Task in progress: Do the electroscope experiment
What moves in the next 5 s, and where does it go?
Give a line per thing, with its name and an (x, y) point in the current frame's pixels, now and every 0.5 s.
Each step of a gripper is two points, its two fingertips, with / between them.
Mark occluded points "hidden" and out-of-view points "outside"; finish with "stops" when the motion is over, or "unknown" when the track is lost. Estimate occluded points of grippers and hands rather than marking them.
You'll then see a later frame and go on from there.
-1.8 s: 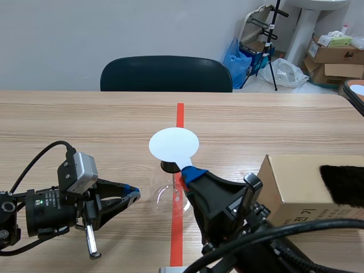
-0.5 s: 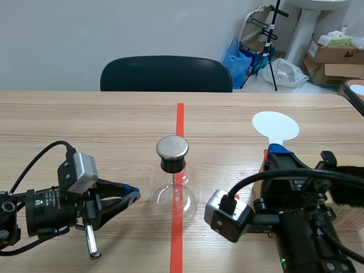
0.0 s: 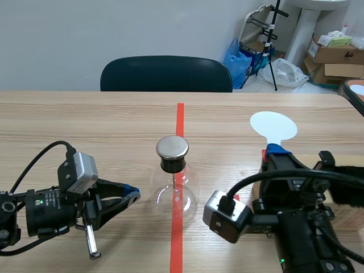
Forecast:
white paddle with red-taped handle: (274, 134) (215, 139) (188, 149) (183, 151) (183, 151) (196, 146) (245, 137) (259, 135) (237, 137) (216, 139) (202, 144)
robot's right gripper: (267, 149)/(267, 149) (215, 159)/(215, 159) (189, 173)/(189, 172) (188, 173)/(188, 172) (188, 173)/(188, 172) (192, 171)/(192, 170) (243, 152)/(243, 151) (286, 150)/(286, 149) (272, 149)/(273, 148) (221, 158)/(221, 157) (188, 173)/(188, 172)

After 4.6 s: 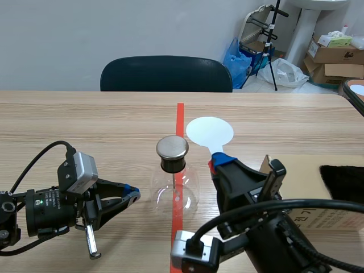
white paddle with red-taped handle: (212, 140) (199, 145) (187, 149) (182, 151) (215, 141) (275, 134) (279, 134) stops
robot's right gripper: (212, 161)/(212, 160) (184, 176)/(184, 175) (182, 177)/(182, 176) (182, 177)/(182, 176) (218, 159)/(218, 158) (269, 149)/(269, 148) (272, 149)/(273, 148) stops

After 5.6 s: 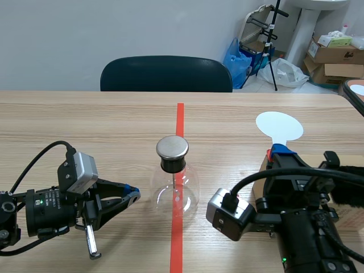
white paddle with red-taped handle: (279, 134) (279, 134) (279, 134) (280, 134) (286, 135) (291, 135) (304, 159) (316, 173) (307, 187) (300, 191) (299, 194)
robot's left gripper: (139, 193)/(139, 193) (139, 193)/(139, 193) (139, 193)/(139, 193) (139, 193)/(139, 193) (139, 193)/(139, 193) (137, 193)/(137, 193) (102, 204)/(102, 204) (37, 182)/(10, 253) outside outside outside
robot's right gripper: (272, 149)/(273, 148) (272, 149)/(273, 148) (272, 149)/(273, 148) (272, 149)/(273, 148) (272, 149)/(273, 148) (282, 152)/(282, 151) (309, 181)/(310, 180) (318, 194)/(319, 193) (307, 205)/(308, 205) (301, 212)/(302, 212) (299, 216)/(303, 209)

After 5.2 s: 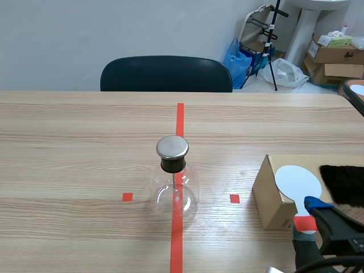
robot's right gripper: (295, 223)/(307, 202) (293, 231)/(318, 190) (293, 232)/(317, 190) (293, 232)/(317, 190) (293, 232)/(317, 190) (293, 232)/(317, 190) (293, 232)/(317, 190) (293, 232)/(317, 190) (293, 232)/(317, 190) (295, 231)/(319, 190) (296, 244)/(320, 202)

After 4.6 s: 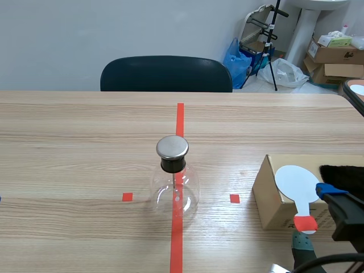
robot's left gripper: outside outside outside outside outside outside outside outside/(6, 202) stops
robot's right gripper: (295, 231)/(319, 190) (303, 269)/(329, 224) (336, 268)/outside (316, 222)/outside (283, 196)/(326, 142) (262, 194)/(303, 143) (270, 179)/(314, 130) (281, 179)/(325, 131) stops

